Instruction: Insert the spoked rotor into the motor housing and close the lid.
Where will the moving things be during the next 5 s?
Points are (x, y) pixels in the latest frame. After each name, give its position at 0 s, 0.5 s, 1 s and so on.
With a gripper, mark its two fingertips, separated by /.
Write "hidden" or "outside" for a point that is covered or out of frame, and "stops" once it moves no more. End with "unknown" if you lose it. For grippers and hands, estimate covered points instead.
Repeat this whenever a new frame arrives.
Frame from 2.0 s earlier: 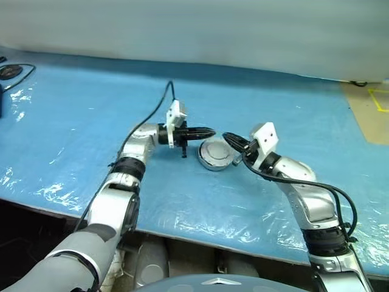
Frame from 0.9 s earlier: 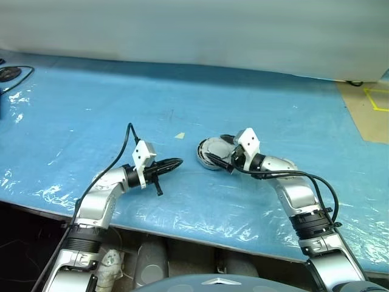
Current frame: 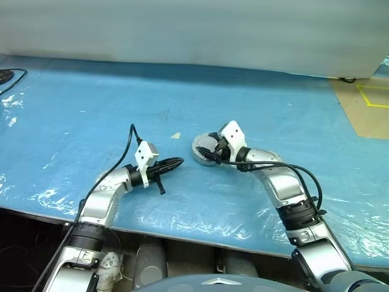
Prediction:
round silver motor housing: (208, 151) (208, 150) (208, 151) (207, 152) (209, 159) (211, 163) (212, 163) (213, 164) (214, 165) (212, 166) (202, 165)
round silver lid: (208, 148) (208, 147) (208, 148) (207, 149) (209, 156) (211, 159) (212, 160) (213, 160) (214, 161) (212, 163) (201, 163)
left gripper: (184, 159)/(182, 161) (185, 159)/(184, 161) (187, 158)/(186, 160) (189, 143)/(188, 145) (198, 145)/(196, 148) (200, 155)/(199, 156) (201, 156)/(199, 158) (201, 157)/(200, 159) (202, 157)/(201, 159) (201, 157)/(200, 159) (197, 142)/(197, 144)
right gripper: (196, 147)/(208, 134) (196, 146)/(210, 134) (196, 147)/(210, 136) (194, 150)/(208, 137) (197, 158)/(208, 143) (199, 164)/(208, 147) (196, 156)/(209, 139) (194, 148)/(209, 131) (205, 154)/(215, 149) (215, 160)/(217, 167) (208, 157)/(211, 164)

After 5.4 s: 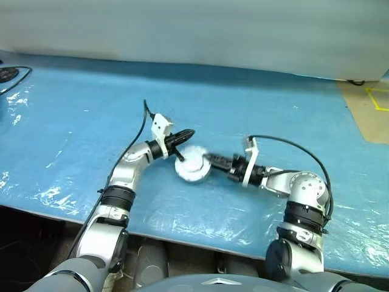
round silver motor housing: (193, 165) (210, 131) (214, 118) (206, 118) (195, 122) (193, 119) (186, 114) (149, 114) (104, 121) (103, 127) (102, 128)
round silver lid: (192, 163) (210, 127) (214, 114) (206, 115) (195, 120) (193, 117) (186, 112) (149, 111) (104, 119) (102, 124) (101, 125)
left gripper: (194, 130)/(194, 133) (180, 120)/(179, 125) (188, 113)/(185, 121) (194, 112)/(191, 122) (198, 112)/(195, 123) (197, 109)/(194, 120) (187, 104)/(186, 115) (147, 104)/(148, 114) (101, 112)/(105, 121) (98, 114)/(102, 126) (82, 101)/(68, 115)
right gripper: (203, 155)/(205, 162) (222, 124)/(221, 132) (226, 112)/(224, 121) (218, 113)/(217, 121) (207, 116)/(208, 125) (206, 112)/(206, 121) (213, 101)/(212, 113) (218, 92)/(216, 107) (212, 92)/(212, 107) (209, 94)/(210, 108) (205, 104)/(207, 110)

